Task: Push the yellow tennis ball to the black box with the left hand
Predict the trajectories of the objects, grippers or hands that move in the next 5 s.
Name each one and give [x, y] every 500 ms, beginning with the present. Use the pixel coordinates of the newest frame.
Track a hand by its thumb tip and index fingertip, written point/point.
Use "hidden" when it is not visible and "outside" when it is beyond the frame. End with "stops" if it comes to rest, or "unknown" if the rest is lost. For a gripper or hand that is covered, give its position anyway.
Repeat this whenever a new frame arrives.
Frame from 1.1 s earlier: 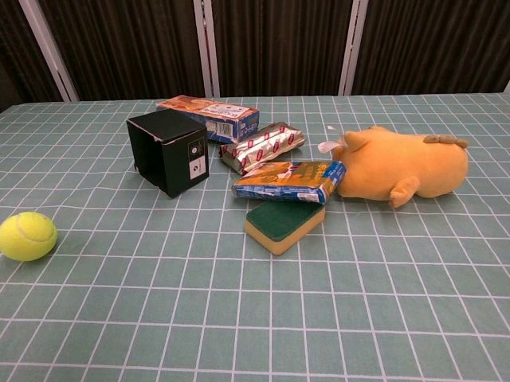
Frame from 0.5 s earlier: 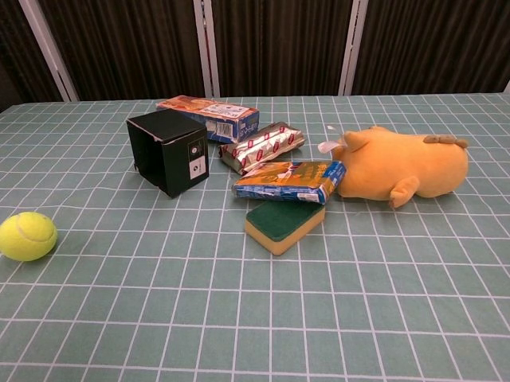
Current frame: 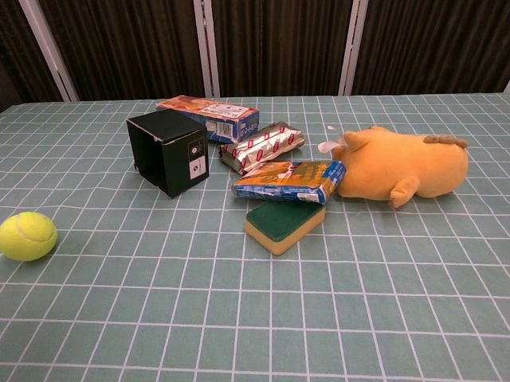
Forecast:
yellow tennis ball: [27, 236] [27, 236] [27, 236] [33, 233] [60, 220] [79, 206] [99, 192] [126, 178] [146, 168] [161, 161] hidden
five-fingered robot hand: outside outside outside outside [6, 275]/[10, 261] [32, 261]/[38, 248] [60, 245]/[66, 234] [93, 229]/[99, 220] [116, 213]/[123, 203] [124, 207]/[137, 195] [122, 206]/[142, 191]

